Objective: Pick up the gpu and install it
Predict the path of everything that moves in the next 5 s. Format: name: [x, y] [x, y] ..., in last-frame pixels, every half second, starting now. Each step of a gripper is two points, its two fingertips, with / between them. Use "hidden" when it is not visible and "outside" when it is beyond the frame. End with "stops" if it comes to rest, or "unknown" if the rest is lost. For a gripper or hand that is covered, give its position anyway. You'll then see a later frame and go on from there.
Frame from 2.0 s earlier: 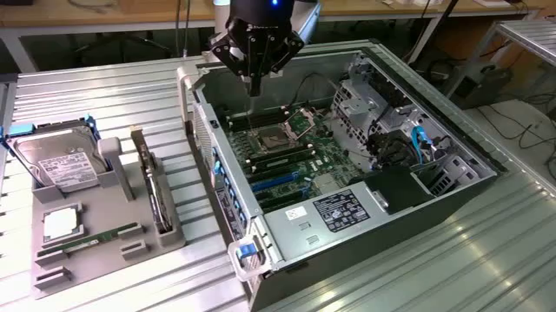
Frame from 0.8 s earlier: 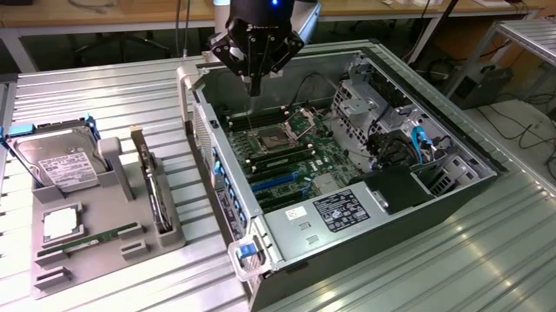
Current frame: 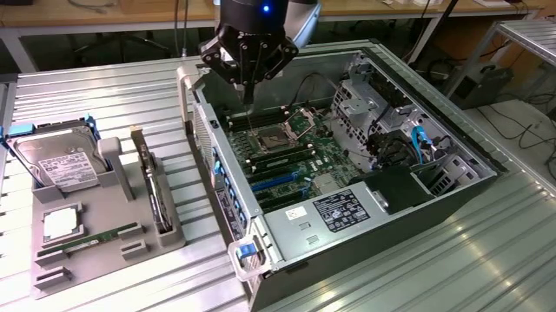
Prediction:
gripper: [246, 101]/[246, 101] [228, 109]/[228, 109] [211, 114]/[210, 114] [190, 122]/[190, 122] [171, 129]/[171, 129] [150, 138]/[149, 138] [144, 141]/[143, 141] [144, 141]/[143, 141] [144, 141]/[143, 141] [150, 140]/[137, 142] [154, 139]/[133, 143]

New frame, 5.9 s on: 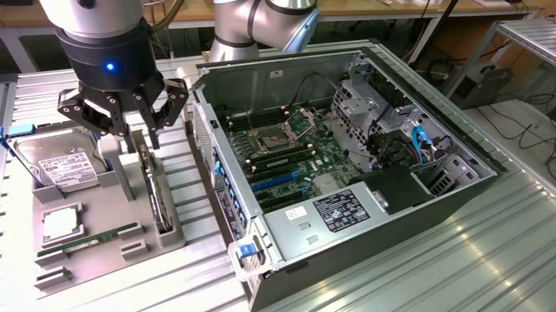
gripper: [156, 146]/[135, 150] [157, 151]/[137, 155] [158, 156]/[139, 160] [159, 161]/[140, 164] [160, 165]/[141, 169] [161, 169]/[143, 173] [162, 175]/[144, 179] [161, 176]/[143, 180] [161, 176]/[143, 180] [160, 178]/[142, 182] [159, 181]/[141, 185]

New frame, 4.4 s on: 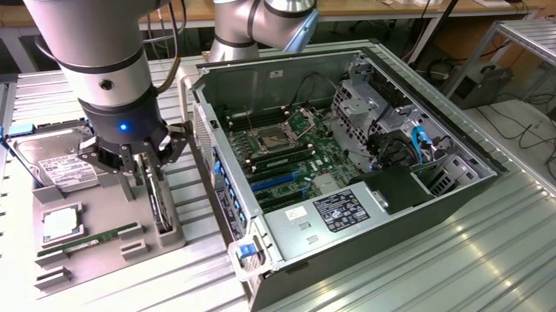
gripper: [160, 177]/[142, 181] [160, 181]/[142, 185] [160, 185]/[142, 189] [160, 188]/[143, 192] stops

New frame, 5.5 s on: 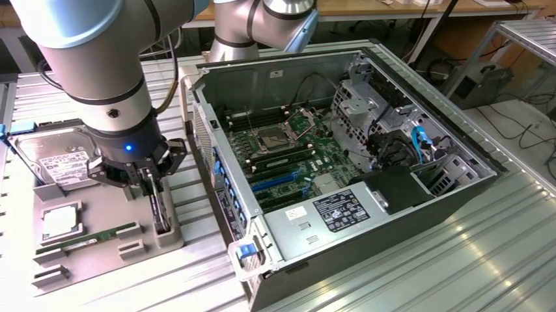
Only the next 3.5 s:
slim graphics card: [153, 184] [154, 184] [153, 182] [153, 180] [152, 175] [151, 168] [152, 156] [154, 145]
gripper: [158, 190]/[147, 192] [158, 189]/[147, 192] [158, 188]/[147, 191] [157, 184]/[146, 187] [156, 178]/[145, 182] [156, 170]/[145, 174] [158, 159]/[146, 162] [162, 147]/[150, 150]

